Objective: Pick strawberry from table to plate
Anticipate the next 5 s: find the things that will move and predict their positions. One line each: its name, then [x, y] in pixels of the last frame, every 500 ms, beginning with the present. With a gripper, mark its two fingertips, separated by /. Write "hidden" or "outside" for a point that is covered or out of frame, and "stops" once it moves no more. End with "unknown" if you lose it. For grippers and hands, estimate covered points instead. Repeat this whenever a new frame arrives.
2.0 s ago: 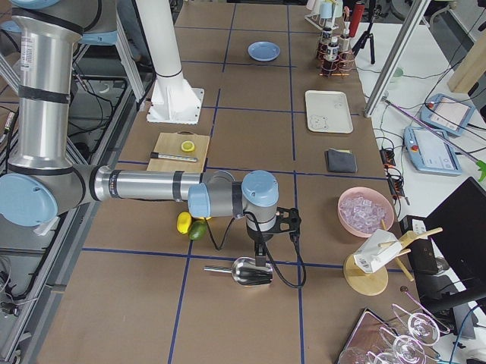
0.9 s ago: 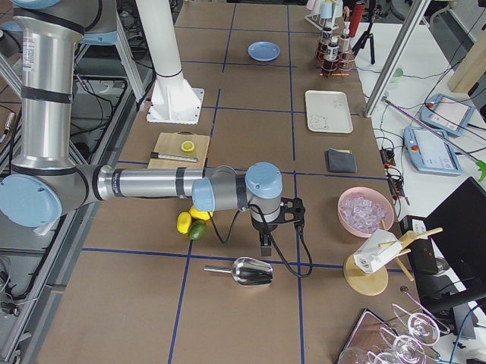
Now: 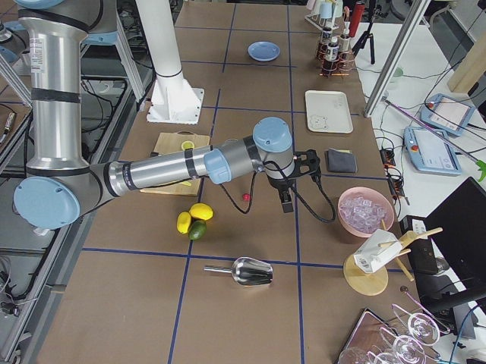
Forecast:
blue plate: [264, 51] [264, 51] [264, 51] [266, 54] [269, 59] [273, 64] [269, 80] [259, 104] stops
left gripper: [289, 212]/[288, 209] [289, 212]/[288, 209] [289, 212]/[288, 209] [288, 213]/[288, 209] [287, 214]/[286, 211] [285, 216]/[285, 212] [284, 216]/[283, 213] [283, 217]/[283, 213] [286, 204]/[285, 200] [289, 192]/[288, 188] [292, 180]/[290, 176]
right gripper: outside outside [267, 42]/[267, 41] [269, 45]/[269, 44] [272, 50]/[272, 48] [275, 55]/[275, 53] [271, 71]/[271, 68] [262, 93]/[262, 91] [270, 76]/[270, 73] [278, 58]/[278, 55] [286, 40]/[286, 37]

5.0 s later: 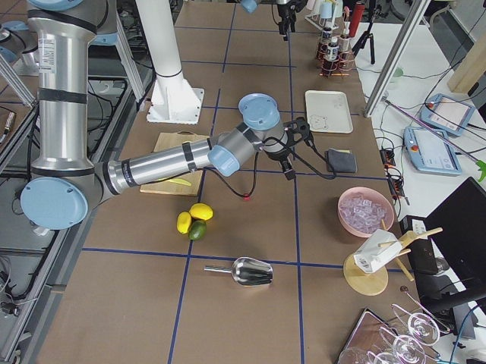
red strawberry: [246, 197] [246, 197] [246, 197] [246, 196] [248, 191] [249, 187] [252, 174] [257, 136] [262, 103] [259, 105] [257, 107]
left gripper: [292, 180]/[290, 176] [278, 183]/[276, 179] [264, 186]/[262, 182] [253, 188]/[252, 184] [253, 187]/[251, 183] [252, 186]/[251, 183] [253, 176]/[252, 173] [258, 137]/[257, 135] [262, 104]/[261, 102] [259, 107]/[258, 104] [262, 110]/[260, 107]

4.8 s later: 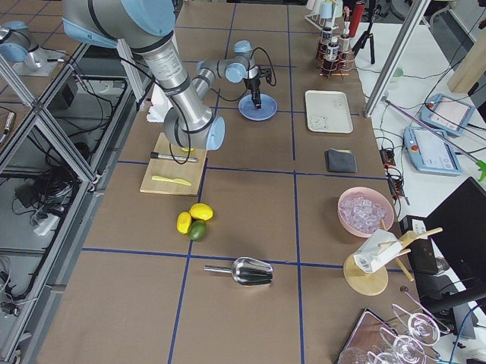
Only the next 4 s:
left gripper: [259, 108]/[257, 105] [270, 114]/[268, 111] [281, 120]/[280, 116] [285, 141]/[285, 137] [272, 206]/[272, 202] [260, 261]/[260, 258] [255, 264]/[255, 261] stops

